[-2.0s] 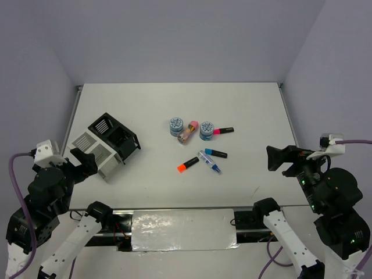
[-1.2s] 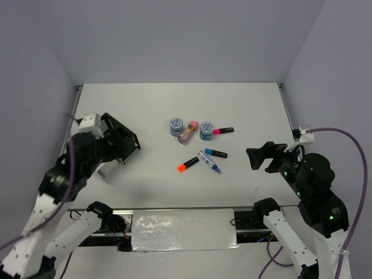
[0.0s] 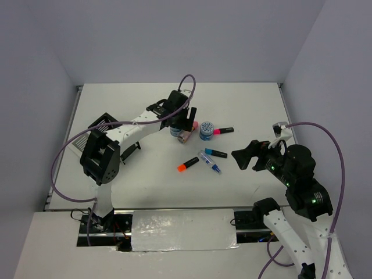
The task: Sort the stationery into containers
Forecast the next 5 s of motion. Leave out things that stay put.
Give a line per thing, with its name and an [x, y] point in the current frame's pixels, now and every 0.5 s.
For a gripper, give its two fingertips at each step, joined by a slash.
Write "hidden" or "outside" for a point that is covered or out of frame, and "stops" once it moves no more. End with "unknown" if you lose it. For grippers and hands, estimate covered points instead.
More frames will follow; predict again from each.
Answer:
blue jar with patterned lid: [177, 127] [176, 126] [175, 126] [175, 126] [173, 124] [172, 123] [170, 122] [161, 111] [120, 113] [101, 117] [101, 121]
pink-capped pencil tube: [188, 132] [187, 132] [186, 131] [186, 131] [184, 130] stops
robot's left gripper: [175, 123]/[191, 127] [165, 121]/[183, 124] [167, 122]/[184, 125] [168, 122]/[182, 125] [167, 121]/[180, 124] [166, 120]/[179, 122] [163, 119]/[177, 122] [153, 107]/[169, 108] [88, 108]/[104, 99] [91, 120]/[105, 110] [90, 122]/[104, 113]
robot's right gripper: [232, 150]/[250, 148] [231, 149]/[249, 147] [229, 150]/[247, 147] [229, 150]/[247, 147] [229, 150]/[247, 147] [229, 150]/[247, 147] [229, 150]/[247, 147] [229, 150]/[246, 147] [225, 150]/[242, 147] stops

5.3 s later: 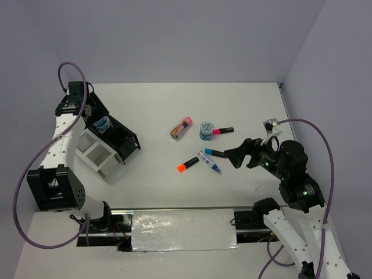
blue jar with patterned lid: [102, 123] [103, 125] hidden hidden [107, 131] [107, 131] [107, 131] [107, 131] [107, 131] [107, 131] hidden
blue jar with patterned lid: [207, 131] [207, 131] [207, 131] [207, 131] [207, 131] [207, 131] [206, 131] [206, 131] [180, 116] [121, 95] [103, 115]
robot's left gripper: [91, 123]/[105, 114] [94, 126]/[108, 117] [93, 128]/[111, 117] [159, 109]/[178, 110] [205, 116]/[223, 122] [199, 119]/[216, 126] [200, 123]/[217, 131] [201, 125]/[214, 132] [192, 115]/[206, 121] [96, 92]/[112, 84] [91, 118]/[105, 109]
robot's right gripper: [224, 149]/[240, 146] [224, 149]/[240, 146] [224, 149]/[240, 146] [236, 143]/[254, 144] [264, 142]/[287, 147] [256, 148]/[279, 150] [252, 149]/[274, 149] [249, 150]/[272, 149] [248, 150]/[270, 150] [238, 153]/[257, 150] [236, 154]/[255, 150]

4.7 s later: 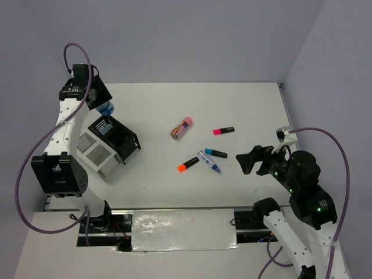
blue jar with patterned lid: [104, 106] [103, 123] [103, 125] [104, 124] hidden [105, 124] stops
robot's left gripper: [93, 106]/[108, 98] [92, 123]/[106, 114] [91, 125]/[105, 116] [91, 124]/[109, 113] [128, 108]/[148, 106] [165, 122]/[184, 127] [172, 113]/[189, 119] [168, 127]/[181, 131] [168, 135]/[179, 138] [175, 135]/[185, 140] [182, 142]/[190, 146]
robot's right gripper: [236, 153]/[256, 150] [235, 153]/[255, 150] [235, 154]/[254, 150] [235, 154]/[254, 150] [232, 151]/[251, 149] [232, 148]/[249, 148] [230, 150]/[248, 150] [229, 150]/[247, 149] [227, 150]/[244, 149] [217, 131]/[226, 136] [188, 131]/[199, 133]

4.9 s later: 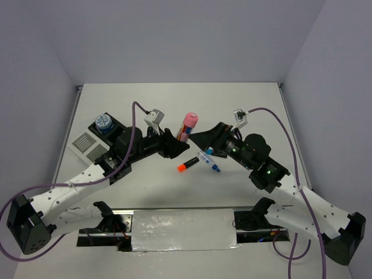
pink-capped pencil tube: [187, 128] [188, 131] [189, 127] [154, 125] [118, 123] [116, 131] [120, 137] [120, 140] hidden [120, 140] [120, 140]
robot's left gripper: [181, 141]/[189, 145] [182, 144]/[191, 149] [165, 136]/[183, 140] [63, 148]/[87, 134] [48, 161]/[68, 141] [52, 155]/[73, 137] [55, 153]/[77, 136] [60, 150]/[82, 134] [116, 135]/[138, 133] [183, 149]/[194, 166] [204, 144]/[205, 161]
robot's right gripper: [190, 134]/[200, 135] [185, 125]/[191, 124] [184, 125]/[192, 122] [151, 117]/[160, 114] [110, 118]/[118, 112] [109, 128]/[116, 121] [115, 138]/[122, 131] [112, 137]/[125, 122] [179, 118]/[199, 114] [232, 134]/[251, 134] [239, 144]/[258, 142]

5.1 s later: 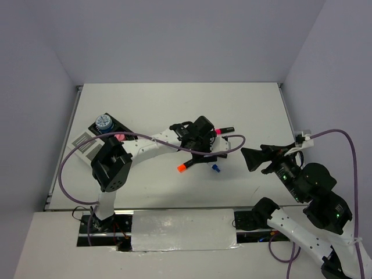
clear bottle with blue cap: [210, 162] [210, 162] [210, 162] [210, 162] [212, 164] [215, 162] [225, 130] [218, 129] [212, 132] [208, 133] [176, 135]
robot's left gripper: [204, 146]/[204, 162] [207, 152]/[206, 164] [208, 153]/[206, 165] [208, 155]/[206, 166] [212, 159]/[210, 167] [215, 158]/[214, 166] [224, 127]/[228, 135] [213, 133]/[218, 138] [211, 133]/[215, 138] [199, 128]/[211, 139] [75, 135]/[98, 122]
robot's right gripper: [241, 145]/[260, 143] [244, 147]/[262, 145] [242, 149]/[260, 146] [239, 150]/[257, 146] [238, 150]/[257, 146] [252, 148]/[269, 146] [274, 137]/[286, 139] [213, 125]/[228, 124] [210, 123]/[214, 122] [207, 124]/[211, 123] [178, 124]/[181, 122]

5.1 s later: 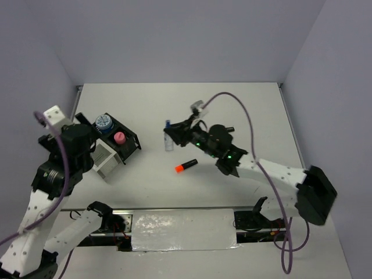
clear bottle with blue cap: [169, 136] [108, 143] [93, 147] [97, 152] [101, 158] [101, 160] hidden hidden hidden hidden hidden
orange-capped black highlighter: [187, 166] [187, 166] [187, 166] [187, 166] [187, 166] [187, 166] [187, 166] [187, 166] [186, 166] [184, 163] [177, 153]
robot's left gripper: [64, 140]/[87, 125] [42, 165]/[61, 144] [44, 165]/[62, 145] [49, 159]/[68, 140] [50, 156]/[70, 139] [73, 140]/[95, 130] [111, 134]/[132, 131] [115, 136]/[135, 133] [115, 137]/[136, 136] [116, 137]/[136, 136] [129, 133]/[144, 131]
robot's right gripper: [165, 128]/[168, 125] [104, 137]/[107, 133] [85, 143]/[88, 138] [90, 148]/[92, 144] [96, 160]/[102, 148] [118, 134]/[132, 116] [200, 132]/[220, 128] [194, 169]/[202, 154] [186, 172]/[190, 157] [187, 165]/[189, 160] [176, 156]/[180, 153]

